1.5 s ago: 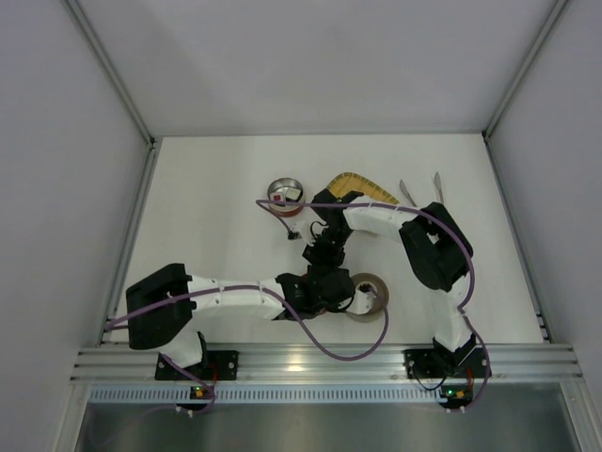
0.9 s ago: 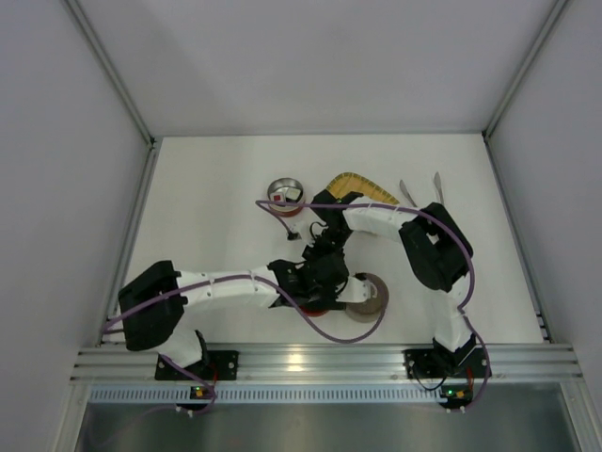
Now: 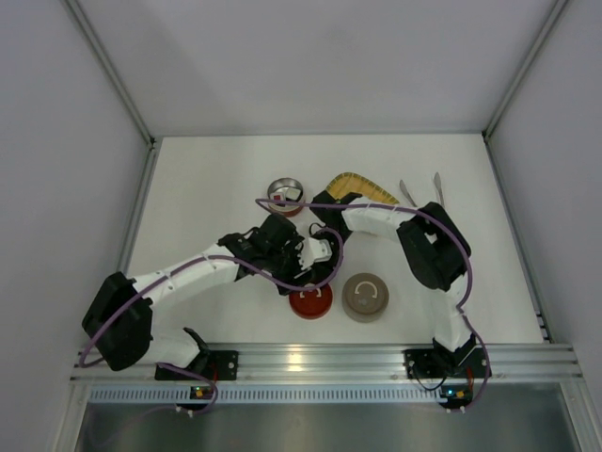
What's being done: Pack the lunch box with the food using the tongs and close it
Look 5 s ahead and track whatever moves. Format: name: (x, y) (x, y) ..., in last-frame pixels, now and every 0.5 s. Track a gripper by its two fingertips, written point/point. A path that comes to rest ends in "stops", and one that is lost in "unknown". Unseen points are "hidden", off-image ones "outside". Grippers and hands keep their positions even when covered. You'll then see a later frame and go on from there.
red round lid: (310, 299) (310, 300) (310, 302) (309, 304) (309, 305) (308, 300) (295, 274) (288, 209) (286, 172) (278, 184) (282, 190)
robot's left gripper: (296, 270)/(302, 290) (304, 277)/(307, 297) (305, 280)/(308, 300) (308, 288)/(311, 302) (311, 294)/(312, 296) (309, 293)/(309, 294) (291, 288)/(291, 289) (279, 186)/(281, 186) (288, 170)/(289, 171) (274, 176)/(276, 176) (278, 183)/(280, 183)
robot's right gripper: (320, 287)/(323, 281) (319, 290)/(322, 284) (319, 290)/(322, 284) (318, 290)/(321, 284) (318, 290)/(321, 284) (313, 288)/(322, 274) (326, 239)/(339, 226) (369, 212)/(385, 199) (384, 225)/(400, 213) (388, 225)/(404, 215) (388, 232)/(404, 224)

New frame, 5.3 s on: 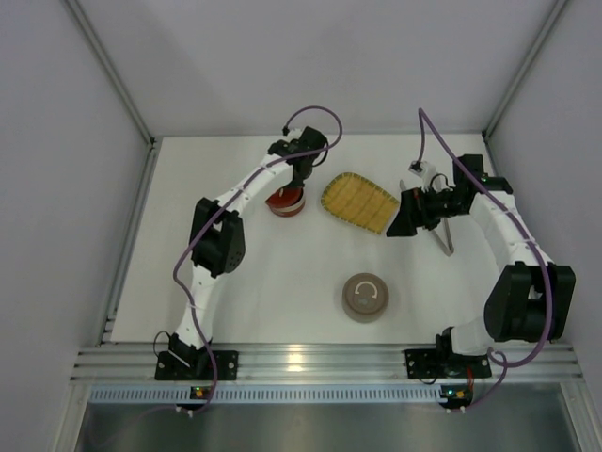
red round lid: (284, 194) (287, 197) (287, 197) (287, 199) (288, 202) (289, 211) (294, 239) (295, 285) (299, 302) (308, 301) (311, 300)
red steel lunch box bowl: (286, 197) (286, 197) (286, 197) (286, 199) (287, 201) (289, 213) (295, 241) (295, 286) (299, 302) (308, 301) (311, 300)
robot's left gripper: (280, 185)/(281, 186) (283, 187)/(284, 187) (284, 188)/(285, 188) (286, 188)/(287, 189) (287, 189)/(288, 190) (291, 208)/(292, 209) (297, 235)/(298, 236) (292, 280)/(291, 281) (298, 300)/(296, 301) (309, 295)/(308, 296) (313, 291)/(306, 296)

